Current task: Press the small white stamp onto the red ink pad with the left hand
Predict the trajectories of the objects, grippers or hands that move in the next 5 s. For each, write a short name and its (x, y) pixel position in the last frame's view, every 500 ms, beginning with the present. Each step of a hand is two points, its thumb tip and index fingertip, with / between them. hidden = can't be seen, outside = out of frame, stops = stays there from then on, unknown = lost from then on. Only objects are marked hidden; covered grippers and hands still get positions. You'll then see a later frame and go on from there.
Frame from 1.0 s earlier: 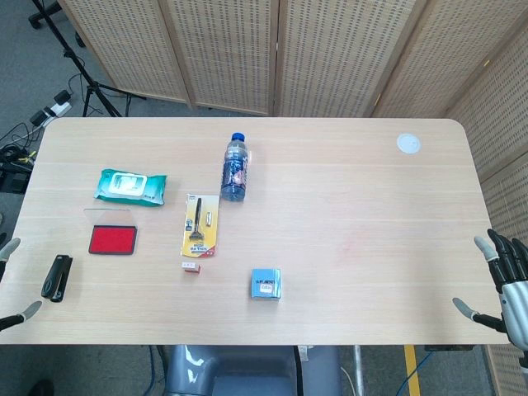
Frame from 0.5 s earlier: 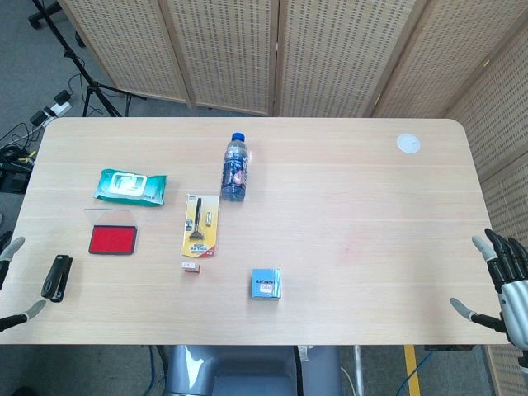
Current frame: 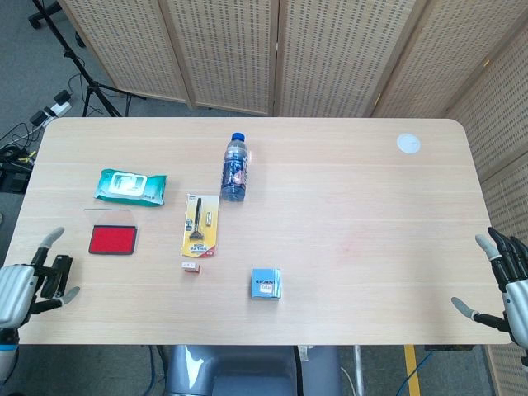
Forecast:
small white stamp: (191, 267) (191, 267) (191, 267) (191, 267) (191, 267) (191, 267) (179, 261) (149, 246) (113, 238) (99, 237) (103, 237)
left robot hand: (79, 288)/(63, 229) (128, 276)/(132, 248) (172, 267)/(174, 250) (184, 270)/(187, 255) (186, 271)/(190, 259) (186, 269)/(189, 261) (174, 263)/(177, 256) (144, 249)/(146, 241) (107, 242)/(109, 232) (93, 241)/(94, 231) (97, 242)/(98, 232)
right robot hand: (452, 299)/(476, 236) (451, 298)/(475, 236) (455, 295)/(481, 232) (456, 295)/(483, 231) (458, 294)/(484, 231) (459, 294)/(487, 230) (459, 294)/(487, 231) (457, 294)/(484, 232) (455, 295)/(481, 231) stops

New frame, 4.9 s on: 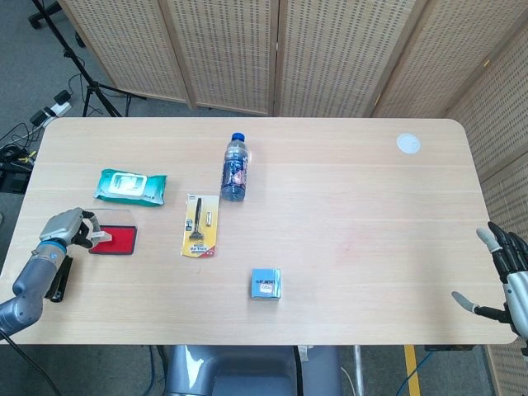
small white stamp: (102, 237) (104, 239) (104, 239) (104, 239) (106, 233) (139, 236) (146, 239) (152, 241) stops
left robot hand: (97, 242)/(98, 232) (98, 243)/(99, 233) (99, 243)/(100, 233) (99, 243)/(100, 233) (100, 237)/(101, 227) (133, 239)/(134, 230) (140, 242)/(143, 234) (146, 245)/(148, 236) (148, 245)/(149, 232) (137, 246)/(138, 208) (129, 247)/(129, 191)
right robot hand: (452, 293)/(478, 229) (454, 292)/(480, 229) (455, 292)/(481, 229) (455, 292)/(482, 229) (456, 293)/(483, 229) (457, 295)/(483, 231) (458, 294)/(486, 230) (460, 293)/(489, 230) stops

